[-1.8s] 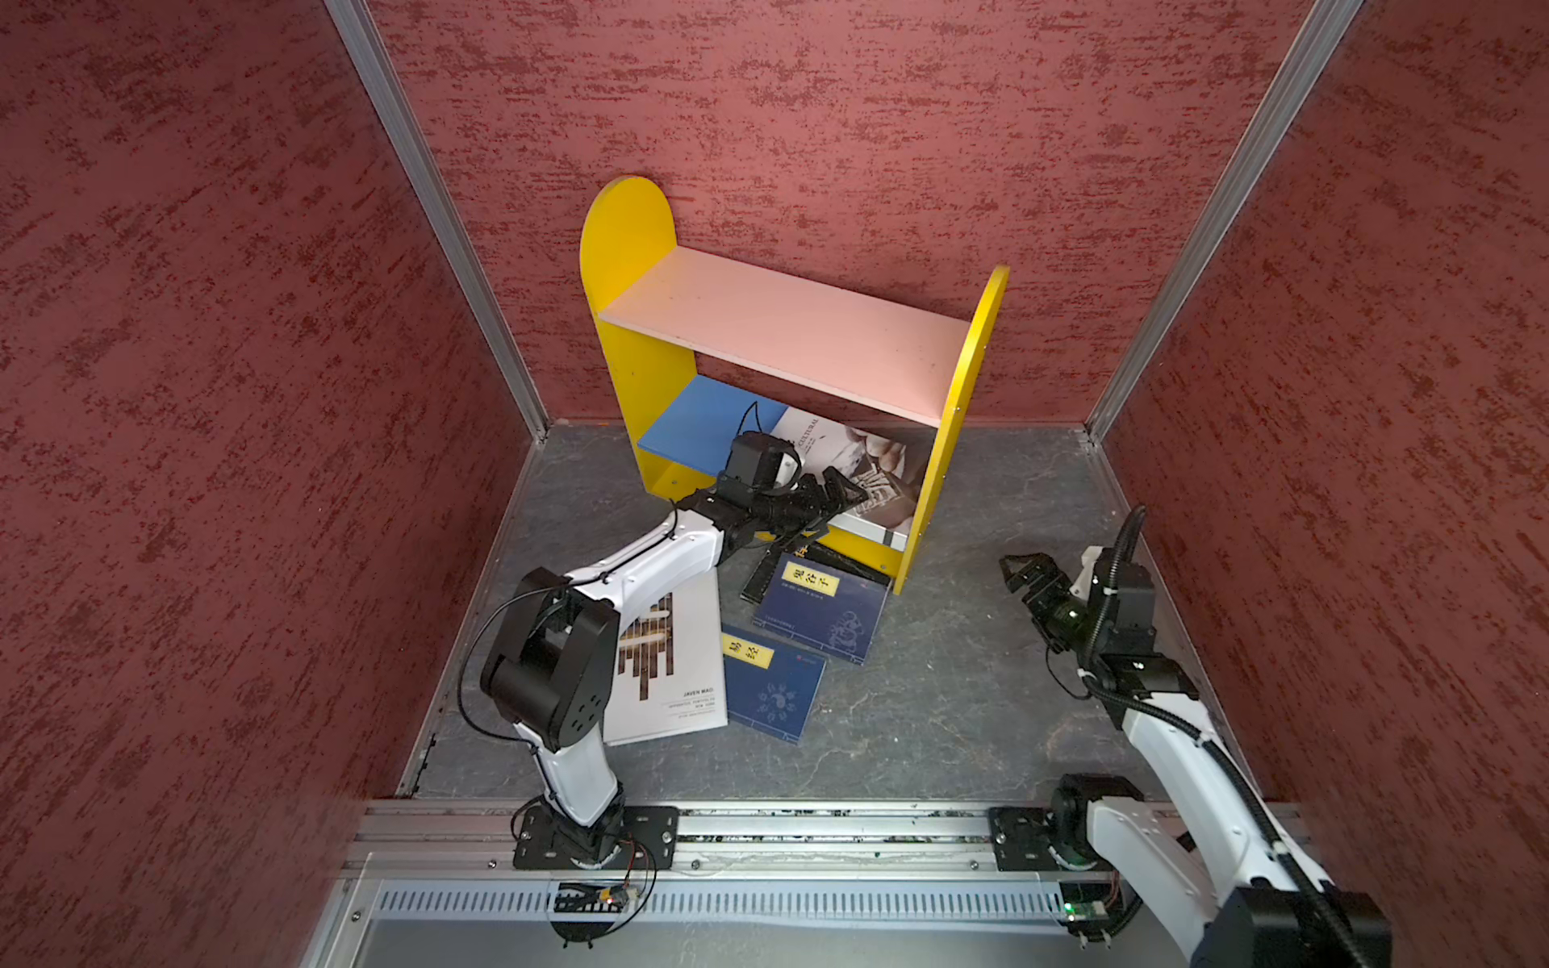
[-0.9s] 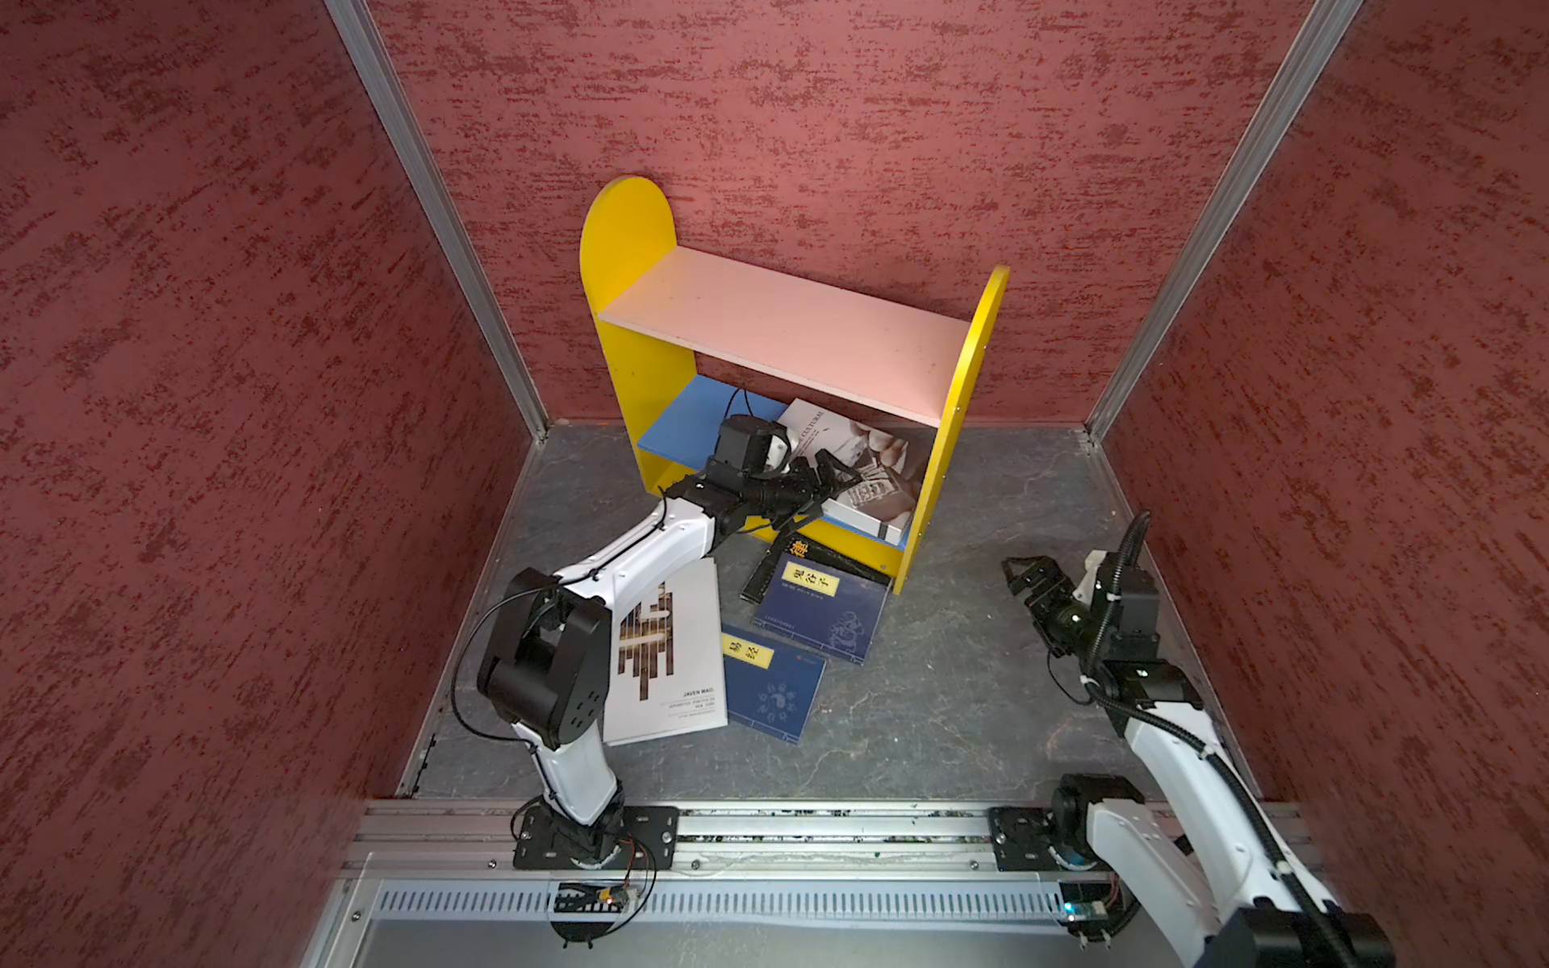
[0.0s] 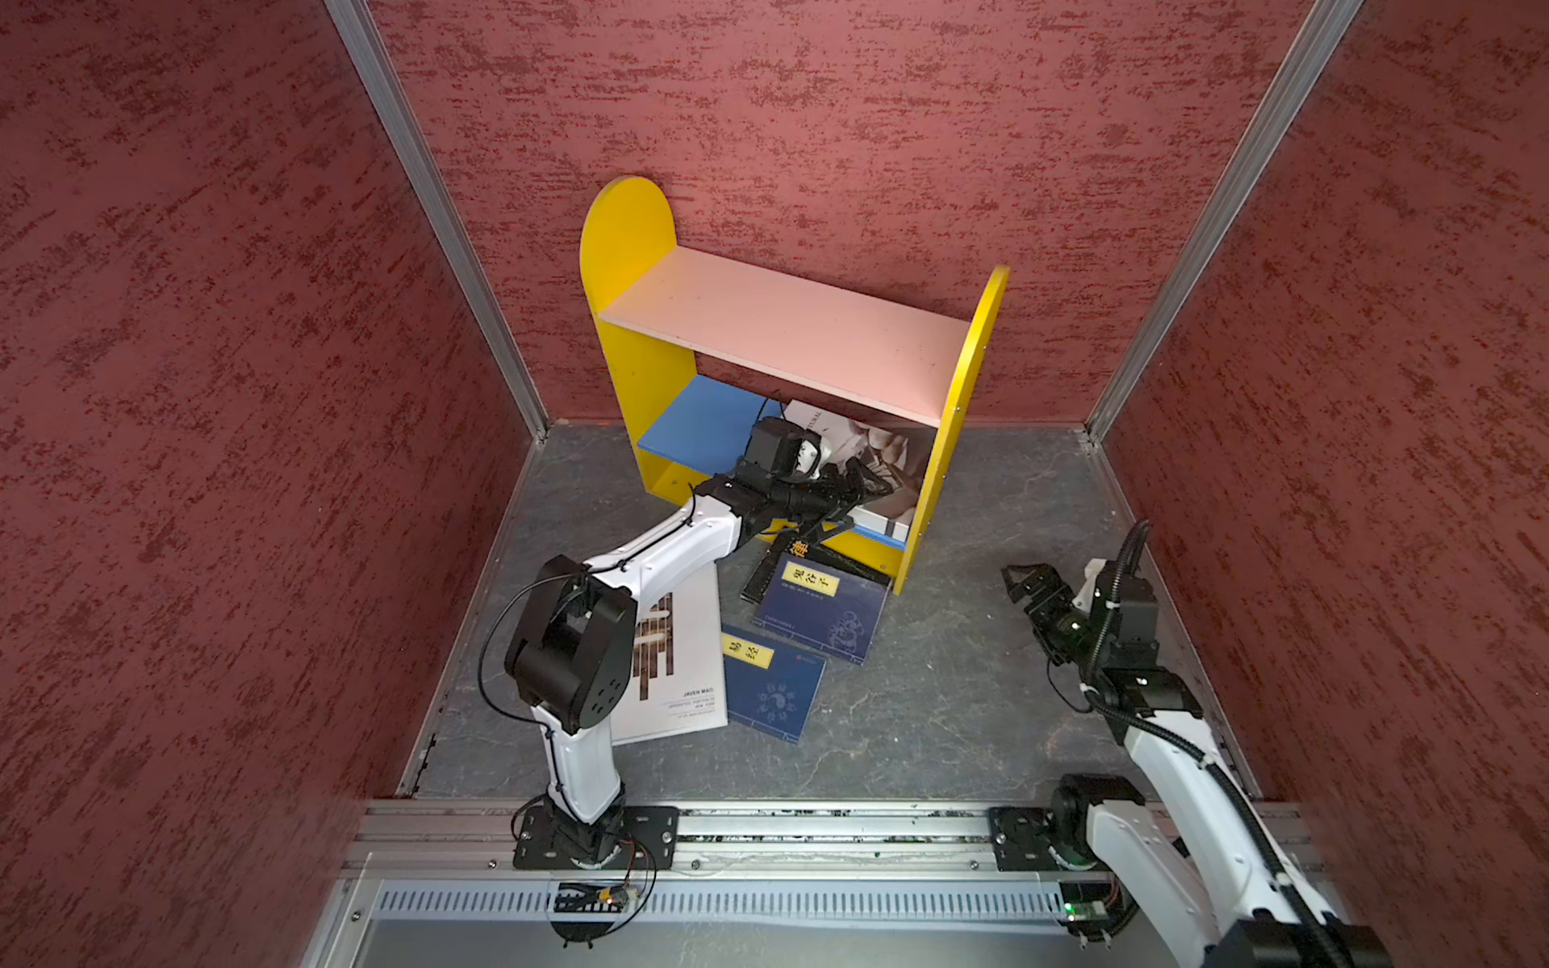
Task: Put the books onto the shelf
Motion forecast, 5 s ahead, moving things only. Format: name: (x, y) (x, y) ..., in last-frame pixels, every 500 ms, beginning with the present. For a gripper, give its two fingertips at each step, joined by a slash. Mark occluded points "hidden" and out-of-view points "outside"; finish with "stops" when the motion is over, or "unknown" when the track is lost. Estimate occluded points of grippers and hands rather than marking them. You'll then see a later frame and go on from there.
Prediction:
robot's left gripper: (854, 521)/(890, 490) (770, 466)/(804, 437) (743, 438)/(774, 412) (773, 437)/(804, 416) (775, 435)/(806, 416) (775, 432)/(798, 418) (773, 439)/(783, 434) (771, 438)/(773, 438) stops

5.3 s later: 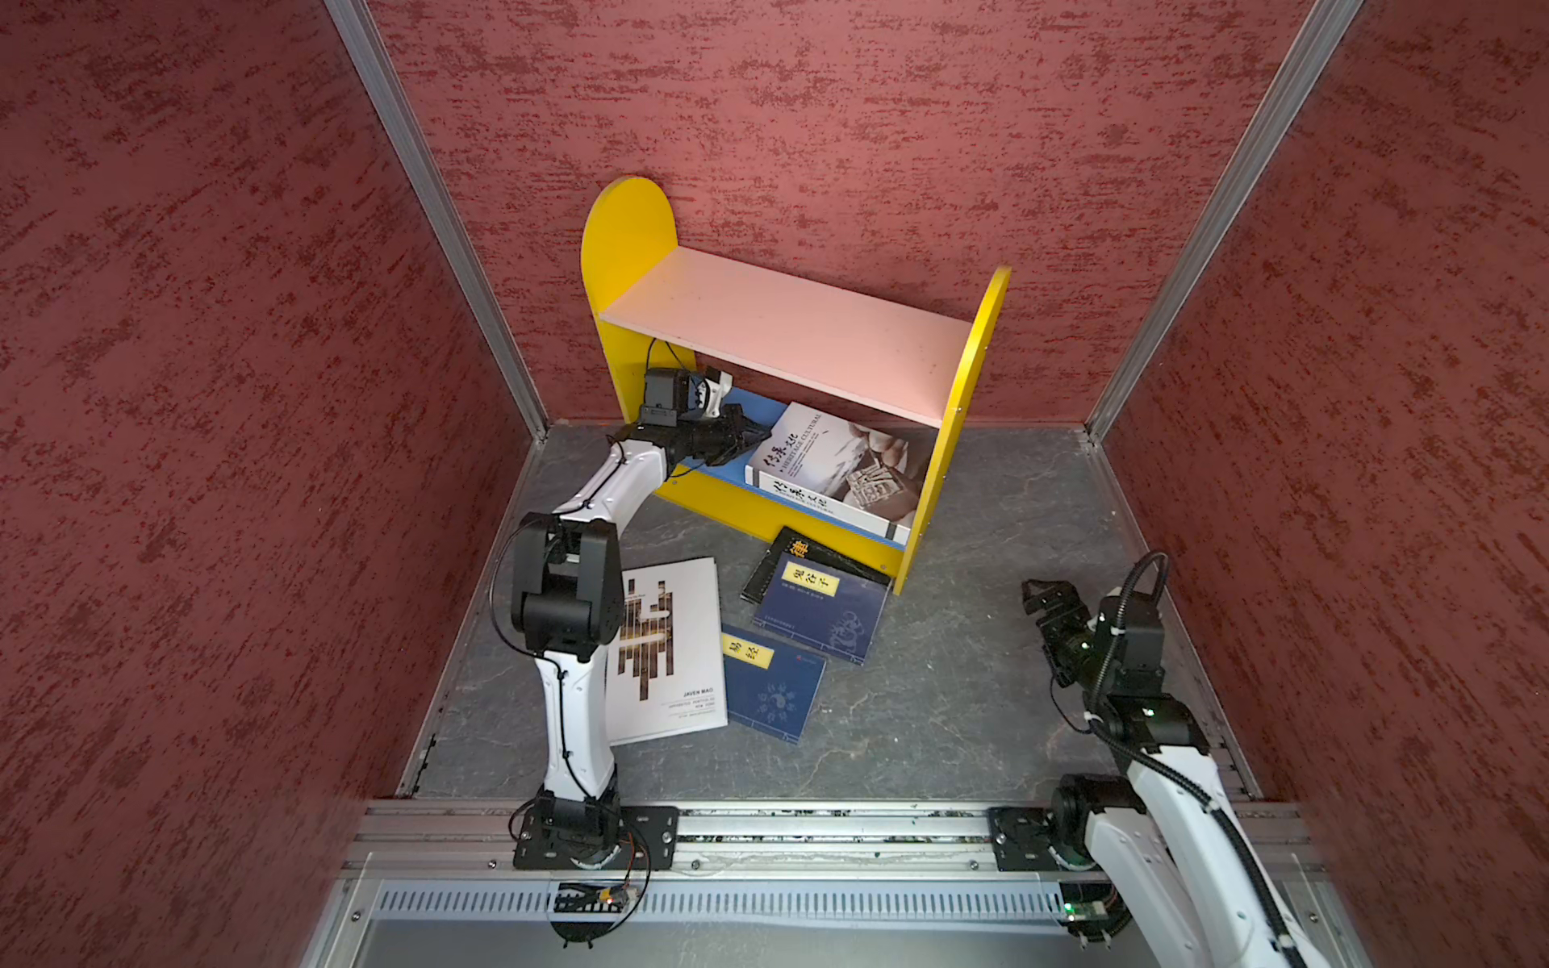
white book with brown stripes: (663, 649) (663, 649) (663, 649) (663, 649) (663, 649) (663, 649) (665, 649) (673, 653) (710, 653) (725, 653) (729, 651)
robot's left gripper: (772, 434)/(773, 434) (771, 437)/(777, 432) (771, 439)/(790, 424) (746, 469)/(776, 448) (663, 519)/(697, 485) (589, 601)/(618, 550) (599, 638)/(627, 586) (616, 636)/(643, 584) (660, 660)/(691, 610) (670, 664)/(703, 616) (679, 657)/(709, 613)
robot's right gripper: (1025, 583)/(1046, 633) (1022, 583)/(1044, 633) (1021, 581)/(1043, 629) (1013, 578)/(1037, 625) (1000, 570)/(1024, 615) (1001, 562)/(1023, 605) (978, 581)/(997, 619) (912, 620)/(945, 650) (863, 643)/(907, 663) (828, 628)/(872, 642) (771, 632)/(818, 638)

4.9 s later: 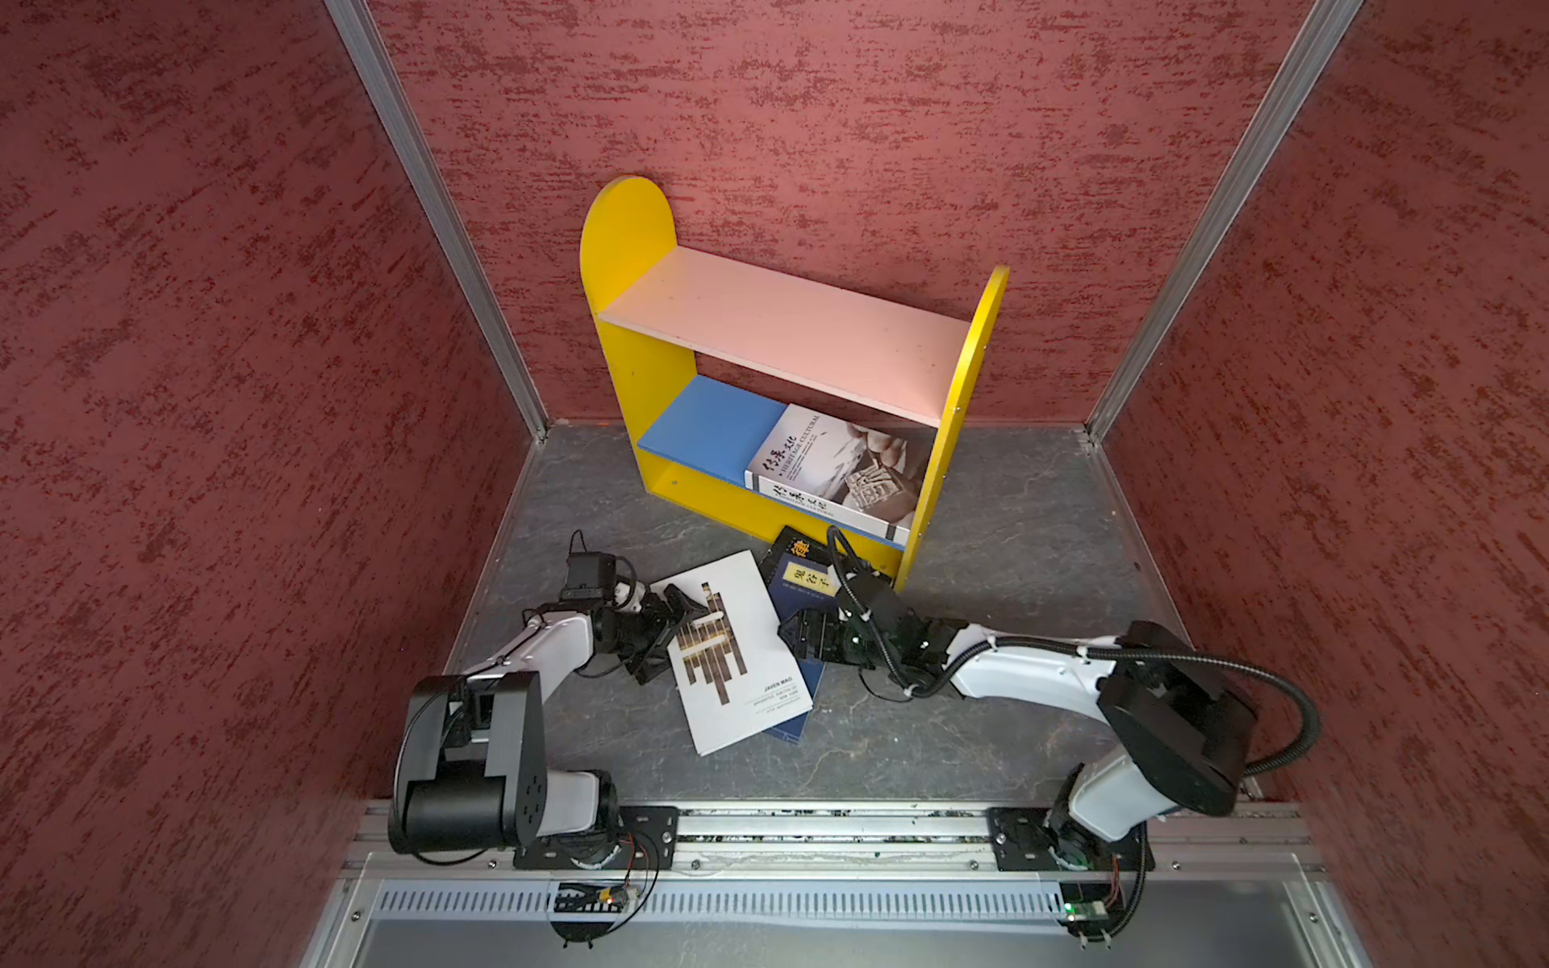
white book with brown stripes: (728, 651) (731, 651) (732, 649) (735, 638) (731, 620) (731, 619) (708, 613) (651, 558) (605, 482) (600, 432) (590, 356)
robot's left gripper: (677, 658)/(708, 613) (678, 657)/(708, 615) (671, 655)/(706, 616) (704, 635)/(732, 600) (713, 604)/(728, 584) (712, 613)/(724, 600) (695, 607)/(703, 599) (624, 562)/(633, 553) (591, 476)/(600, 466) (606, 468)/(610, 459) (587, 375)/(588, 368)
robot's right gripper: (780, 630)/(826, 638) (752, 632)/(793, 633) (765, 637)/(792, 637) (762, 633)/(784, 634) (756, 621)/(781, 623) (754, 619)/(781, 621) (750, 589)/(785, 590) (753, 581)/(790, 574) (778, 489)/(822, 472) (835, 434)/(871, 438) (828, 396)/(851, 397)

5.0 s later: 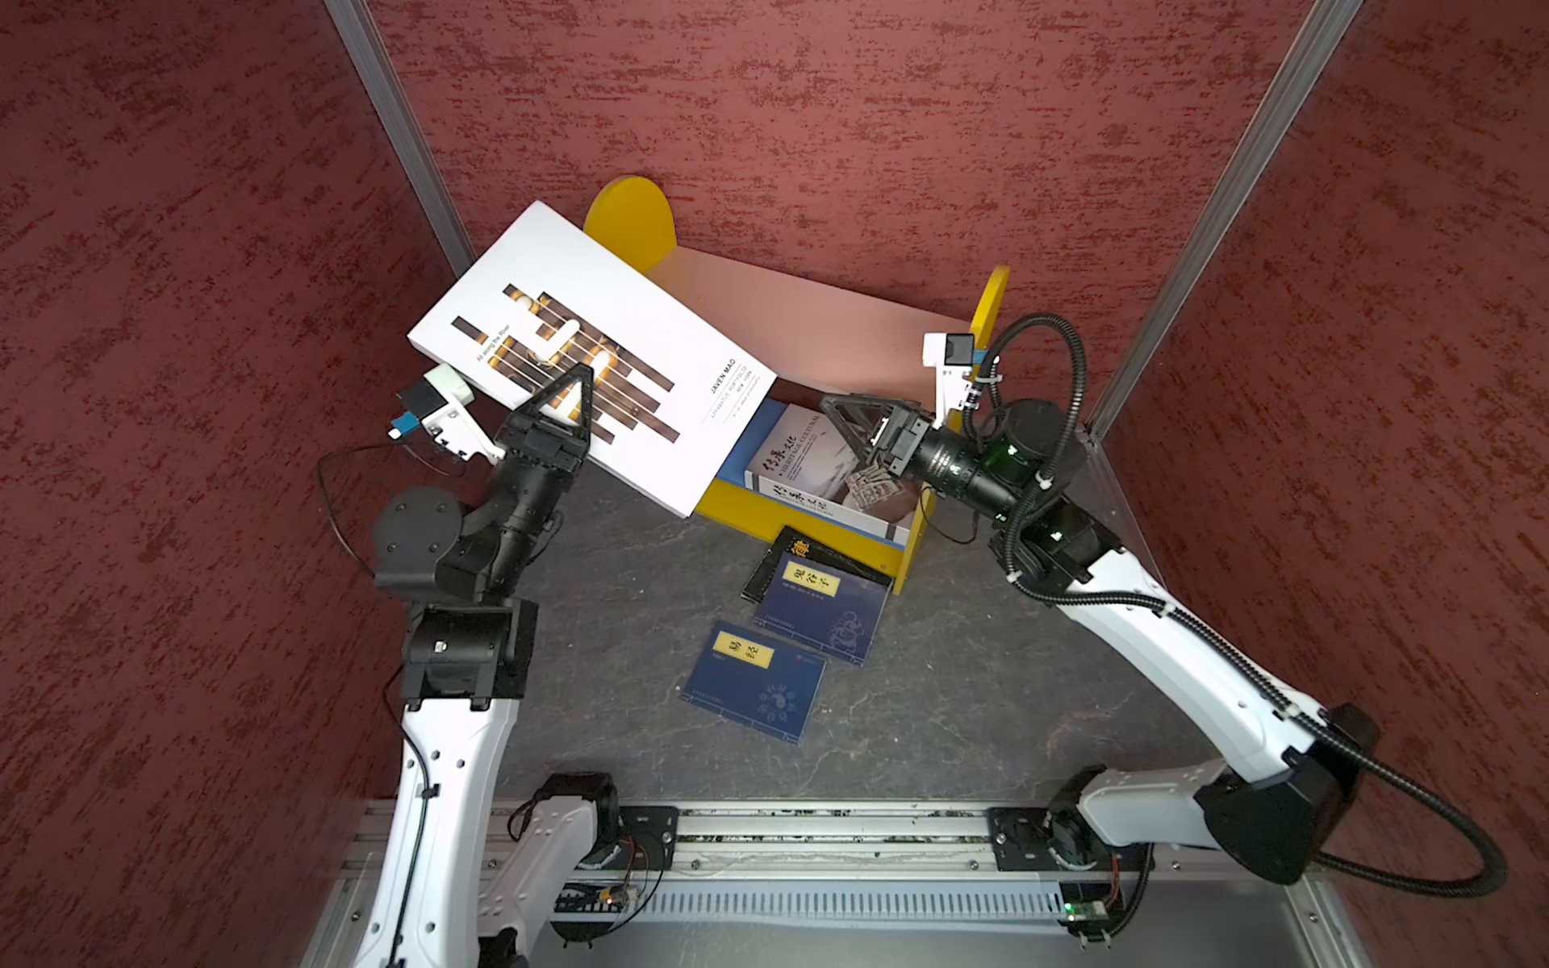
white book with brown stripes: (590, 356) (637, 315) (683, 274) (704, 273) (720, 280) (752, 290) (777, 315) (806, 346) (804, 344) (785, 351) (746, 372)
robot's left gripper: (587, 375)/(588, 368) (644, 310)/(646, 303) (669, 285)/(669, 277) (688, 289)/(687, 277) (692, 296)/(691, 278) (669, 346)/(676, 313) (608, 384)/(635, 352) (674, 407)/(684, 374) (713, 383)/(718, 365) (707, 361)/(707, 356) (661, 407)/(661, 400)
robot's right gripper: (828, 396)/(851, 397) (797, 374)/(810, 377) (779, 355)/(785, 358) (775, 356)/(779, 358) (783, 350)/(785, 353) (824, 353)/(826, 356) (846, 371)/(848, 373) (881, 398)/(881, 401) (883, 396)/(880, 400) (884, 391)/(878, 399) (896, 405)/(906, 415)

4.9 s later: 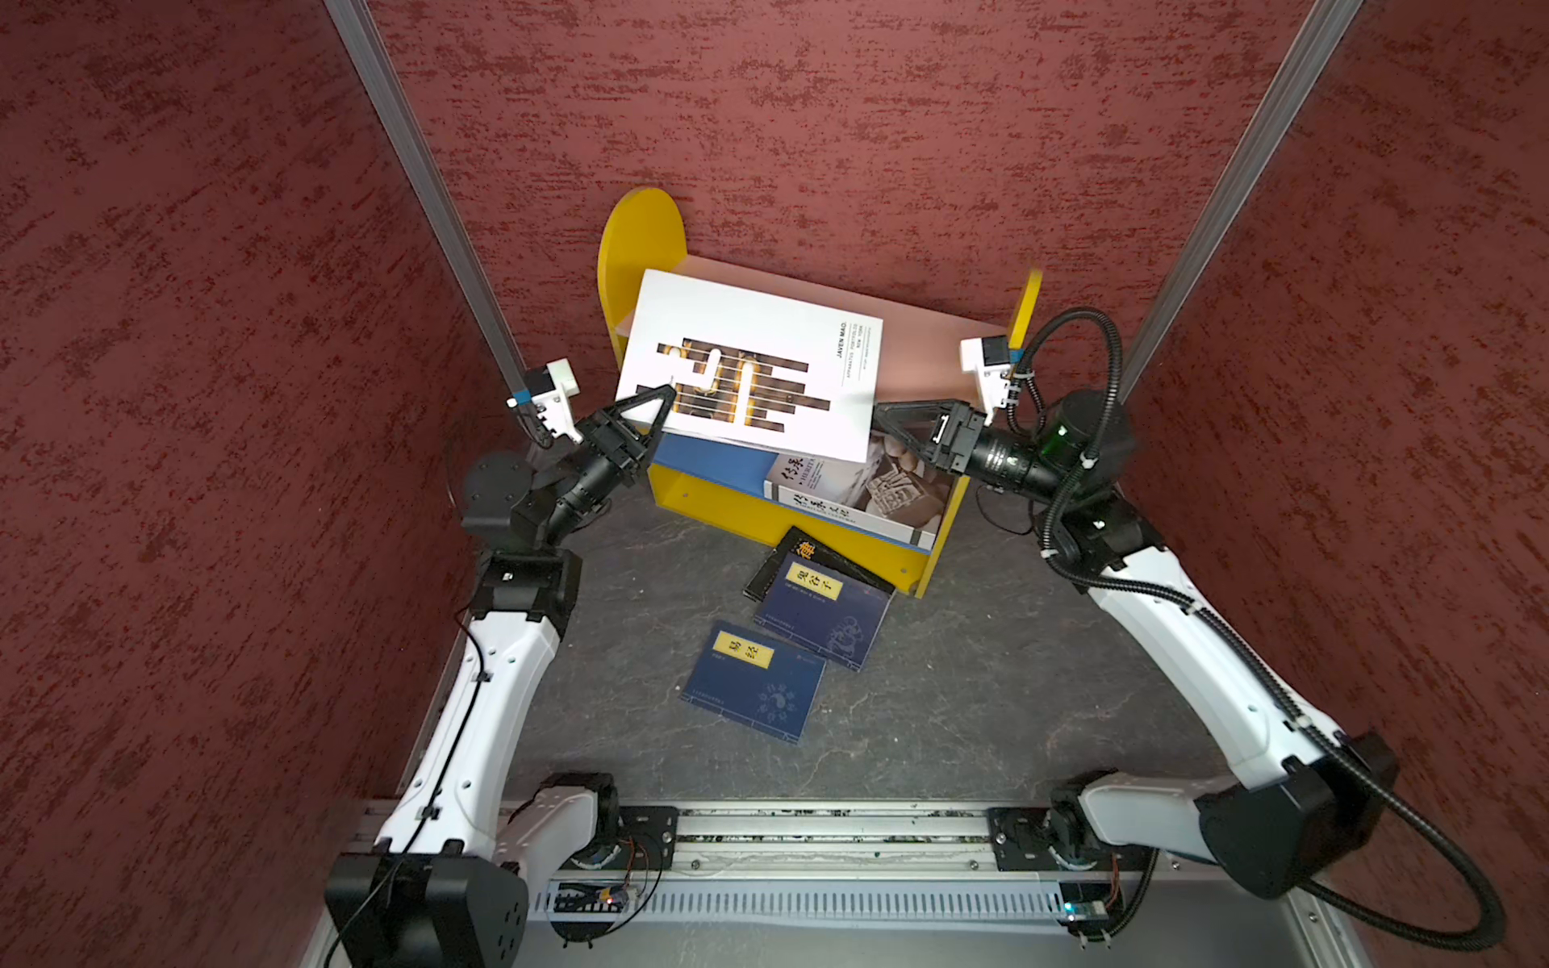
white book with brown stripes: (748, 365) (731, 419) (762, 513) (795, 478) (827, 445) (850, 448) (864, 450) (866, 453) stops
robot's left gripper: (671, 397)/(671, 390) (659, 453)/(658, 445) (690, 524)/(690, 514) (712, 485)/(714, 474) (764, 447)/(767, 438) (790, 447)/(794, 438) (803, 448)/(807, 438) (807, 449)/(810, 439) (806, 457)/(809, 448) (812, 469)/(819, 453) (786, 485)/(809, 443)
robot's right gripper: (884, 403)/(891, 414) (928, 418)/(950, 424) (976, 436)/(1011, 449) (972, 479)/(1010, 500) (951, 491)/(991, 509) (919, 498)/(969, 517) (919, 493)/(970, 515) (914, 484)/(966, 503) (909, 488)/(961, 508) (908, 475)/(959, 498) (910, 475)/(961, 498)

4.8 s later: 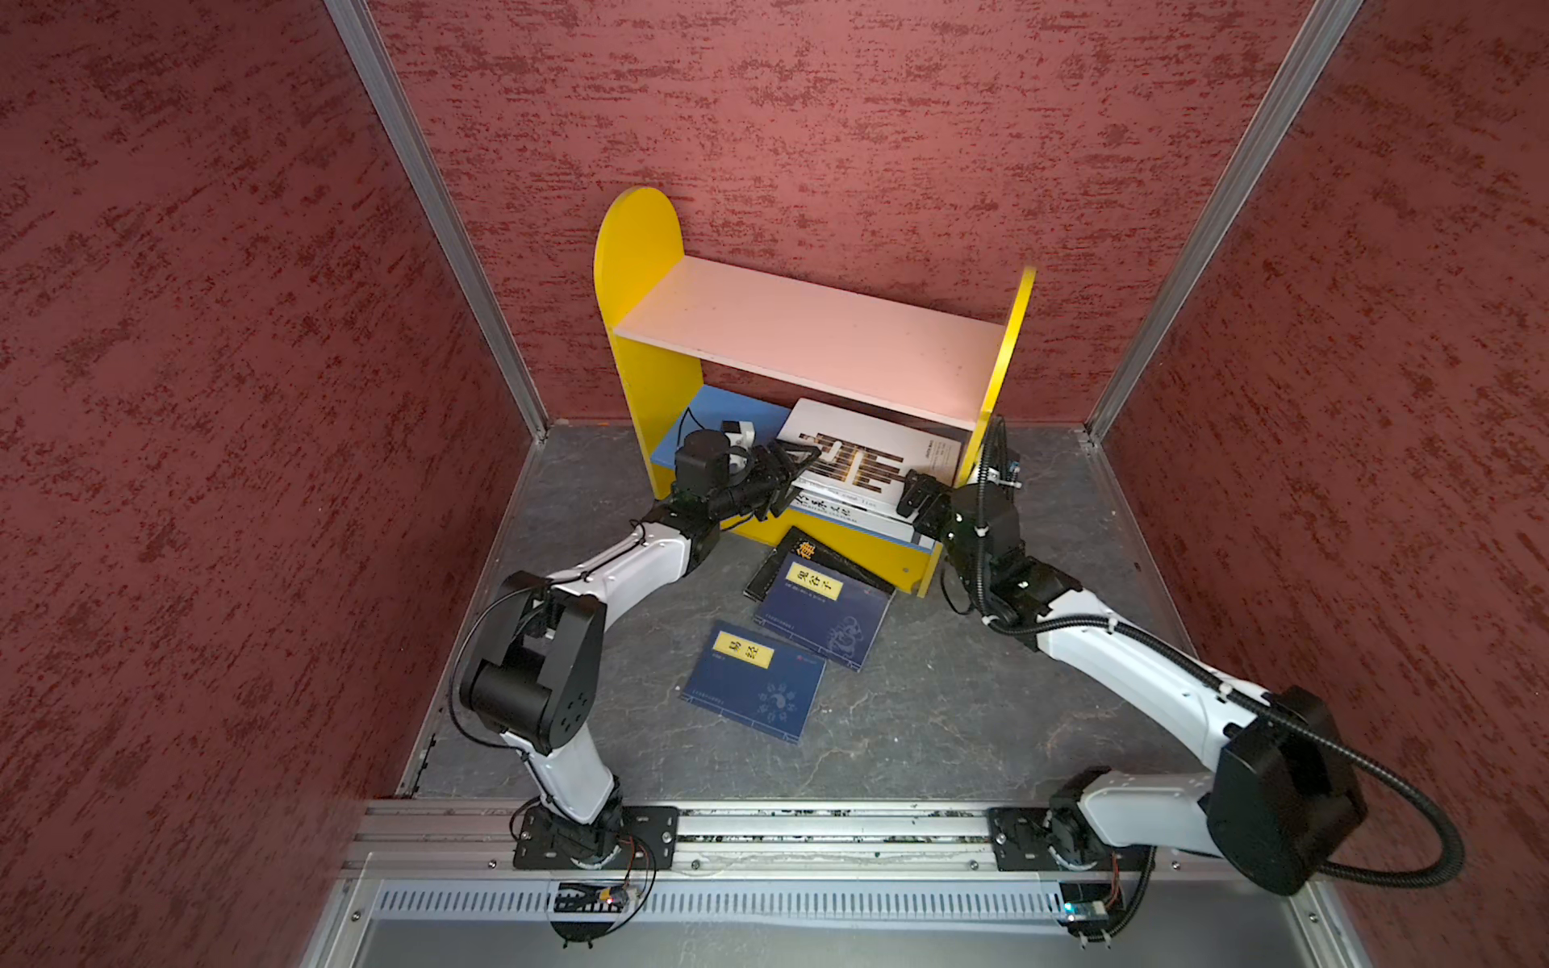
robot's left gripper: (806, 478)/(818, 451) (749, 498)/(777, 454) (749, 472)/(783, 438) (765, 468)/(798, 437) (773, 466)/(806, 437) (778, 458)/(809, 430) (771, 463)/(804, 433) (738, 481)/(771, 449) (718, 555)/(757, 524) (745, 612)/(791, 591) (750, 620)/(796, 602)
robot's right gripper: (909, 475)/(960, 498) (910, 475)/(960, 499) (908, 477)/(960, 500) (907, 478)/(958, 501) (907, 479)/(958, 501) (908, 482)/(959, 505) (907, 487)/(958, 509) (909, 486)/(962, 506) (941, 501)/(991, 523) (937, 582)/(982, 609) (921, 623)/(955, 651)

